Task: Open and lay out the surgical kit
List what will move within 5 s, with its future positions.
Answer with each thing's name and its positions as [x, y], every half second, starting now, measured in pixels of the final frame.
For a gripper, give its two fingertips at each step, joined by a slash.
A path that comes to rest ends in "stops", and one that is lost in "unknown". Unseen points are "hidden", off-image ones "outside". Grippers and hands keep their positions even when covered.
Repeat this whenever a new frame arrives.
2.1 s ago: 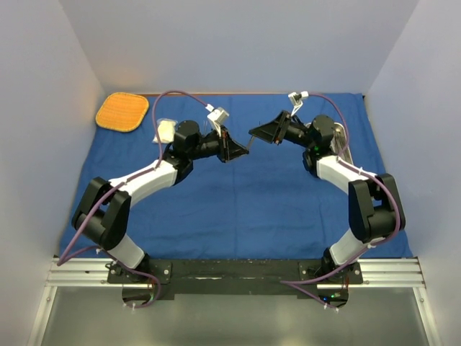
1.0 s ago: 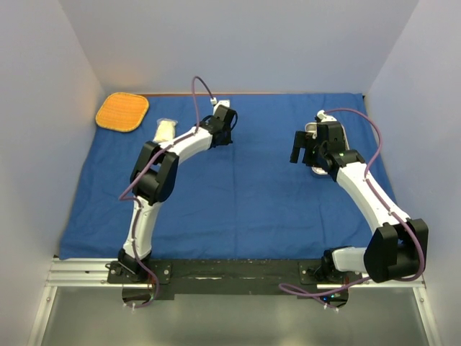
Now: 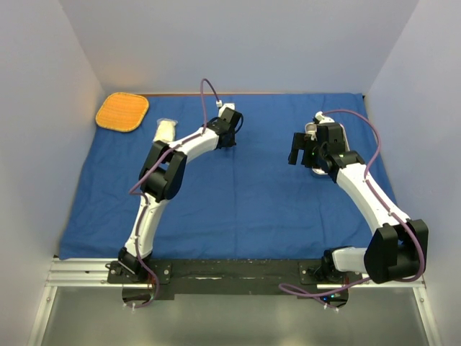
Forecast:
robot's left gripper: [226, 142]/[227, 142] [227, 141]/[227, 141] [227, 140]/[228, 140] [226, 140]/[230, 140] [195, 104]/[211, 104] [154, 144]/[181, 143] [157, 147]/[183, 146] [160, 147]/[186, 146] [162, 146]/[188, 146] stops
robot's right gripper: [290, 158]/[313, 161] [289, 158]/[313, 161] [289, 158]/[313, 161] [288, 159]/[312, 161] [292, 152]/[316, 155] [314, 146]/[333, 152] [327, 138]/[341, 141] [333, 146]/[342, 147] [337, 148]/[344, 148] [339, 148]/[342, 148] [337, 143]/[338, 143]

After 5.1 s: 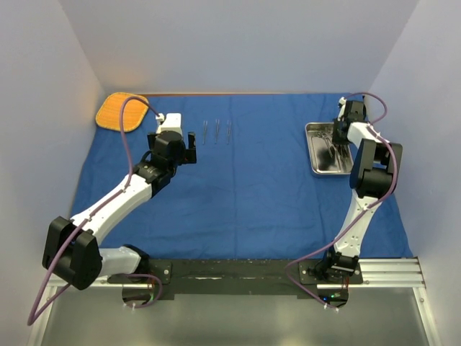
long steel tweezers: [339, 156] [332, 153] [313, 152] [290, 161] [268, 171] [253, 176] [240, 173] [212, 170] [198, 170] [199, 170] [202, 171]
robot's left gripper: [165, 149]/[190, 149] [168, 151]/[193, 151] [186, 144]/[208, 157] [214, 148]/[221, 171] [234, 161]/[233, 176] [239, 170]/[239, 175] [238, 169]/[238, 169] [199, 169]/[199, 169] [194, 174]/[194, 174] [198, 177]/[198, 177] [200, 178]/[200, 178]
robot's right gripper: [337, 143]/[337, 143] [333, 146]/[333, 146] [294, 141]/[294, 141] [254, 164]/[254, 164] [252, 176]/[252, 176] [251, 178]/[251, 178] [250, 179]/[254, 169] [252, 166]/[269, 152] [260, 159]/[281, 151] stops

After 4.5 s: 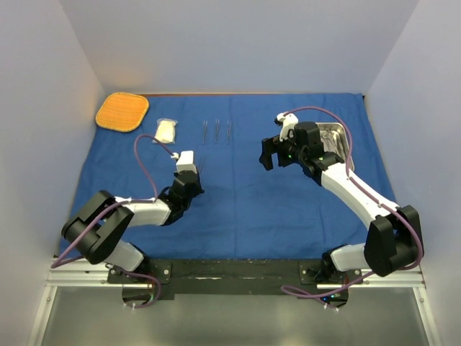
robot's left gripper: [198, 177]/[198, 177] [200, 178]/[201, 178] [202, 181]/[204, 180] [204, 181]/[204, 181] [201, 181]/[206, 181] [190, 163]/[212, 163] [176, 152]/[202, 154] [169, 155]/[195, 158] stops
robot's right gripper: [260, 160]/[281, 151] [260, 160]/[280, 151] [260, 163]/[280, 155] [260, 163]/[280, 154] [260, 163]/[280, 154] [277, 149]/[299, 144] [318, 148]/[340, 143] [334, 144]/[344, 138] [339, 148]/[346, 143] [340, 150]/[344, 146] [343, 149]/[345, 146]

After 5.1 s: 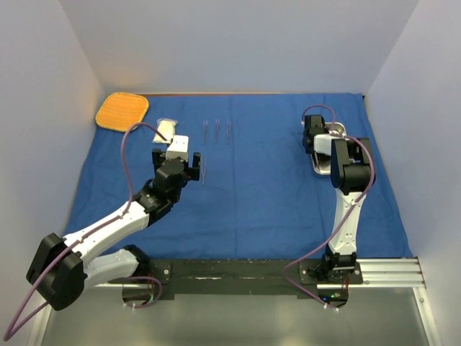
long steel tweezers: hidden hidden hidden [279, 148] [257, 168] [247, 175] [246, 177] [239, 175] [222, 166] hidden hidden
robot's left gripper: [167, 157]/[193, 160] [166, 159]/[192, 162] [170, 155]/[195, 160] [191, 141]/[212, 158] [222, 147]/[227, 173] [235, 164]/[234, 177] [238, 175]/[238, 177] [231, 178]/[231, 178] [219, 173]/[219, 173] [214, 181]/[214, 181] [216, 177]/[216, 177]
robot's right gripper: [343, 149]/[345, 147] [345, 147]/[345, 147] [346, 136]/[346, 136] [295, 144]/[295, 144] [265, 175]/[265, 175] [257, 176]/[257, 176] [257, 177]/[257, 177] [257, 178]/[260, 167] [271, 156]/[293, 147] [269, 158]/[291, 152] [268, 161]/[289, 154]

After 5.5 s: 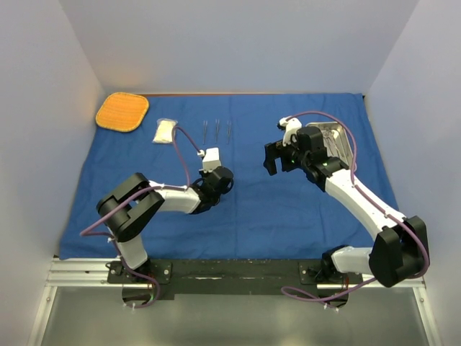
robot's left gripper: [218, 177]/[219, 177] [218, 180]/[222, 180] [219, 181]/[219, 181] [213, 181]/[225, 180] [189, 139]/[212, 137] [173, 147]/[196, 147] [174, 149]/[197, 150] [177, 151]/[199, 153] [178, 151]/[201, 153] [180, 152]/[202, 154] [185, 152]/[207, 155]
robot's right gripper: [265, 164]/[286, 155] [265, 164]/[286, 155] [265, 164]/[287, 154] [268, 163]/[290, 154] [300, 142]/[324, 145] [320, 139]/[336, 142] [318, 133]/[330, 133] [323, 133]/[326, 133] [322, 137]/[322, 137] [321, 135]/[321, 135] [316, 126]/[316, 126]

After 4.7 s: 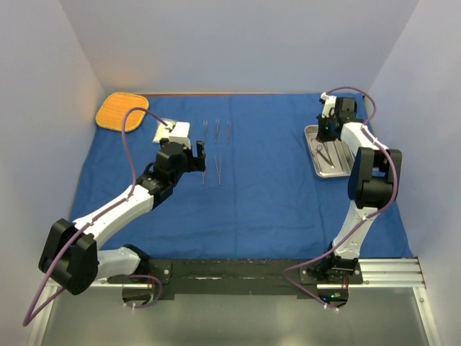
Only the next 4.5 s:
steel ring-handled scissors: [326, 149] [326, 148] [326, 148] [326, 148] [324, 148] [322, 149] [322, 148] [321, 144] [286, 158] [259, 168]
robot's left gripper: [181, 152]/[204, 155] [188, 152]/[209, 155] [190, 153]/[211, 156] [190, 153]/[211, 156] [190, 154]/[211, 156] [190, 154]/[211, 157] [190, 154]/[211, 157] [195, 148]/[216, 154] [221, 141]/[232, 163] [239, 154]/[241, 173]
robot's right gripper: [318, 138]/[318, 138] [316, 129]/[316, 129] [320, 138]/[320, 138] [318, 140]/[318, 140] [314, 142]/[315, 143] [310, 140]/[312, 141] [309, 140]/[309, 140] [324, 118]/[324, 118] [264, 143]/[264, 143] [249, 159]/[249, 159]

